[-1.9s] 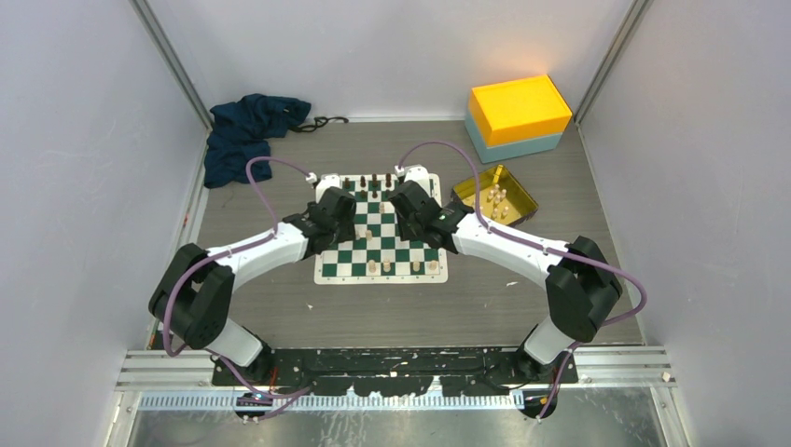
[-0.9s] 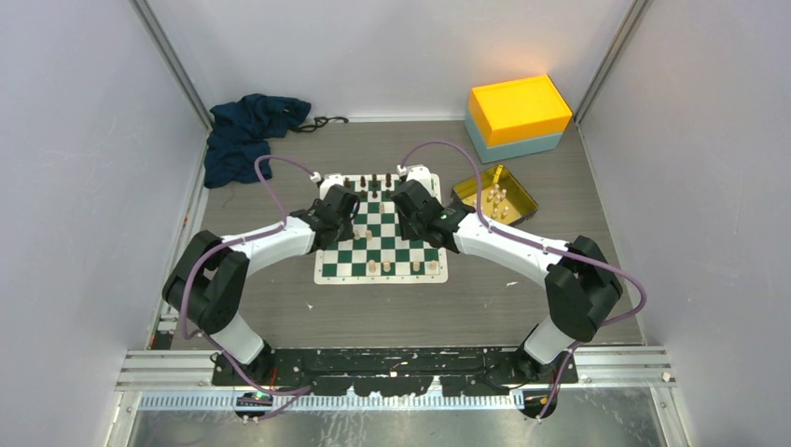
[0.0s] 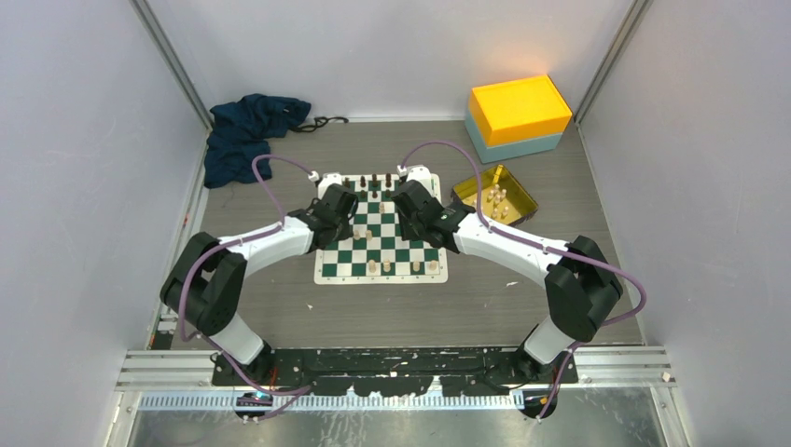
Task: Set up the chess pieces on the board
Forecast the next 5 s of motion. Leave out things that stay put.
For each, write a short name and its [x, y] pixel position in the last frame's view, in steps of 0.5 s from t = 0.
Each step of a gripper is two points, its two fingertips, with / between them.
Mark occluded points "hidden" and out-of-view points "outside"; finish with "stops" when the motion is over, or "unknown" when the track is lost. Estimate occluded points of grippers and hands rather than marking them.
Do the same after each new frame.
robot's left gripper: [337, 229]/[341, 228] [331, 231]/[335, 231] [345, 256]/[349, 256] [350, 265]/[354, 265] [353, 264]/[357, 264] [356, 261]/[360, 262] [356, 262]/[360, 263] [348, 261]/[367, 263] [340, 236]/[361, 238] [322, 222]/[343, 222] [317, 227]/[337, 227]
robot's right gripper: [407, 228]/[419, 225] [408, 226]/[420, 224] [420, 223]/[434, 222] [428, 220]/[449, 219] [428, 220]/[455, 218] [427, 220]/[462, 218] [428, 220]/[463, 218] [428, 220]/[462, 219] [427, 219]/[462, 218] [397, 212]/[429, 207] [376, 210]/[405, 203]

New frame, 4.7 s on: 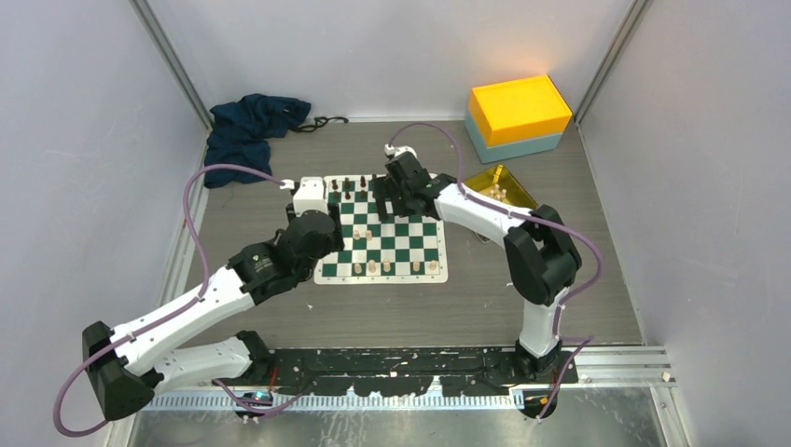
robot's right gripper: [383, 212]/[414, 206] [374, 209]/[401, 202] [375, 207]/[393, 202] [377, 204]/[386, 202] [380, 204]/[383, 203] [386, 214]/[390, 212] [401, 248]/[405, 247] [402, 258]/[406, 257] stops

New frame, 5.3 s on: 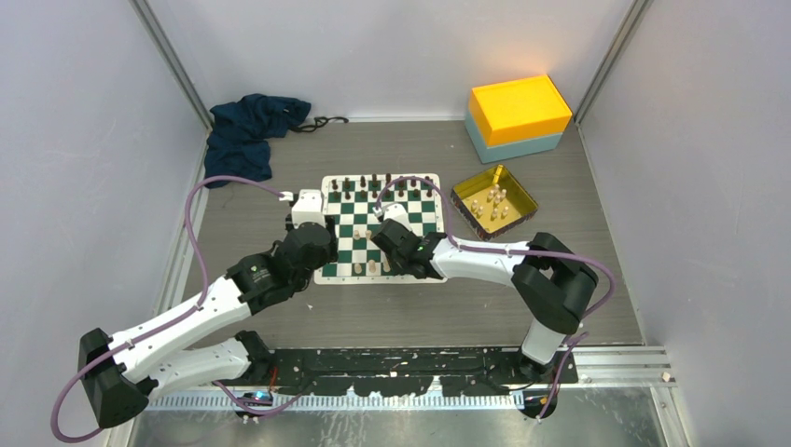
robot's left gripper: [316, 235]/[334, 235] [314, 235]/[336, 236] [314, 238]/[348, 240] [329, 236]/[357, 235] [341, 234]/[362, 233] [345, 230]/[360, 229] [347, 231]/[358, 230] [351, 230]/[357, 230] [352, 230]/[356, 230] [329, 235]/[334, 234] [311, 256]/[316, 256]
robot's right gripper: [396, 263]/[405, 259] [392, 259]/[405, 253] [399, 232]/[418, 226] [413, 224]/[432, 220] stops

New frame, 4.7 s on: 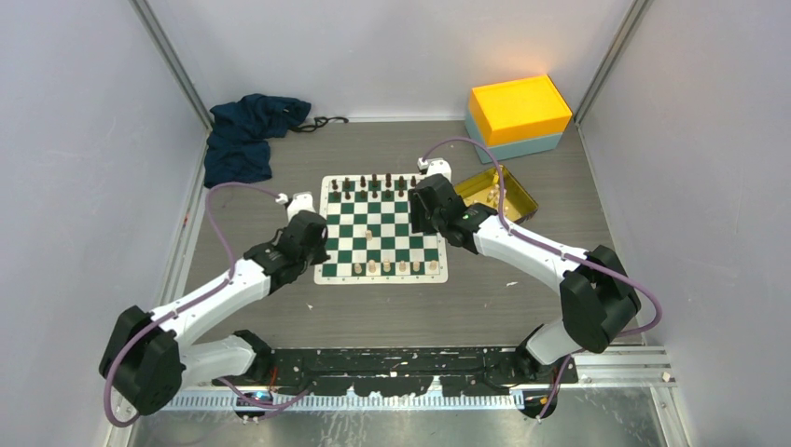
robot's left gripper: [317, 247]/[322, 247] [311, 260]/[316, 259] [319, 268]/[324, 268] [324, 264]/[329, 264] [325, 265]/[329, 265] [318, 265]/[335, 264] [318, 238]/[335, 236] [328, 235]/[345, 235] [352, 231]/[369, 232] [361, 229]/[378, 230] [363, 229]/[377, 230]
robot's right gripper: [415, 219]/[434, 216] [413, 219]/[433, 216] [413, 219]/[433, 216] [414, 219]/[434, 216] [416, 221]/[436, 218] [416, 221]/[436, 218] [404, 218]/[424, 215] [411, 215]/[431, 213] [446, 207]/[467, 209] stops

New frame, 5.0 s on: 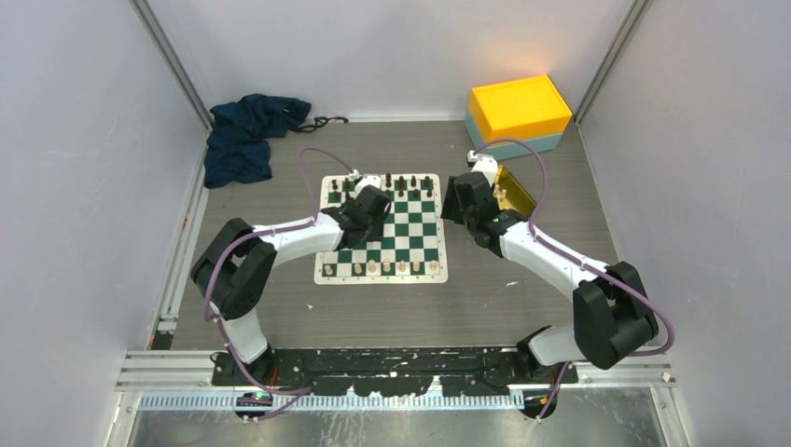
robot's left gripper: [363, 229]/[377, 230] [365, 229]/[373, 230] [366, 229]/[372, 230] [363, 219]/[369, 219] [339, 232]/[345, 232] [330, 252]/[336, 252] [335, 257]/[341, 257] [338, 258]/[344, 258] [338, 261]/[345, 262] [336, 263]/[348, 264] [330, 235]/[348, 236]

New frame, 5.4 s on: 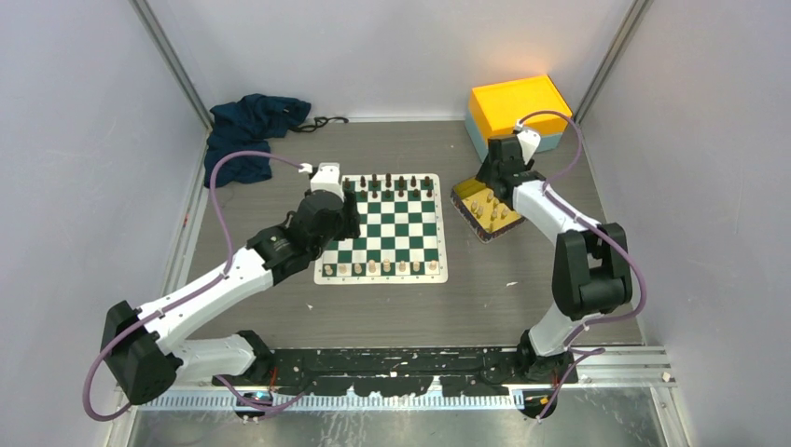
robot's right gripper: [487, 175]/[505, 184] [490, 189]/[505, 196] [490, 191]/[502, 197] [490, 191]/[502, 197] [492, 190]/[505, 197] [495, 192]/[505, 197] [498, 197]/[506, 201] [496, 197]/[504, 201] stops

